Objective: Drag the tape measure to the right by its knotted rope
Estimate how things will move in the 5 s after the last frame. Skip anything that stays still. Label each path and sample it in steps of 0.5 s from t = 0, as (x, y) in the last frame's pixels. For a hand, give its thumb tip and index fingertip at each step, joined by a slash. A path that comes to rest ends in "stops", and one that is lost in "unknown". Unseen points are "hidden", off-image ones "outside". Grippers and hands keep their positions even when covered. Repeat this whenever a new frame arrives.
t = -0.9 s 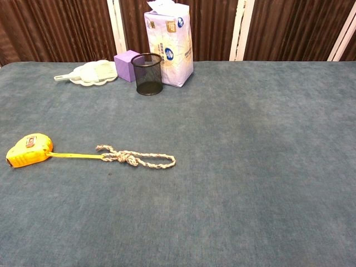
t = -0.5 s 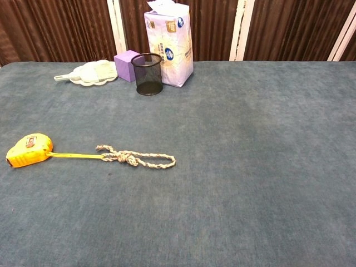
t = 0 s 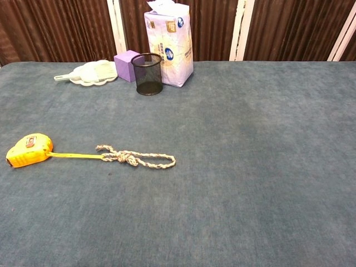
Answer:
yellow tape measure: (31, 151) (31, 151) (31, 151) (31, 151) (31, 151) (31, 151) (35, 152) (62, 155) (137, 157) (230, 157) (250, 159)
knotted beige rope: (135, 159) (135, 159) (135, 159) (135, 159) (135, 159) (135, 159) (140, 161) (171, 157) (249, 145) (343, 145) (355, 164)
five-fingered robot hand: outside (258, 166)/(224, 121) (219, 175)/(189, 135) (172, 176)/(155, 151) (177, 179)/(165, 161) (171, 176)/(165, 165) (178, 175)/(178, 169) (211, 165)/(214, 161) (290, 143)/(294, 140) outside outside

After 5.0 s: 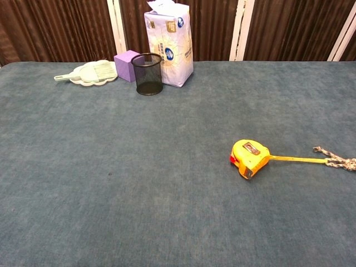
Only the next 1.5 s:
knotted beige rope: (355, 164) (354, 174) (353, 178) (353, 178)

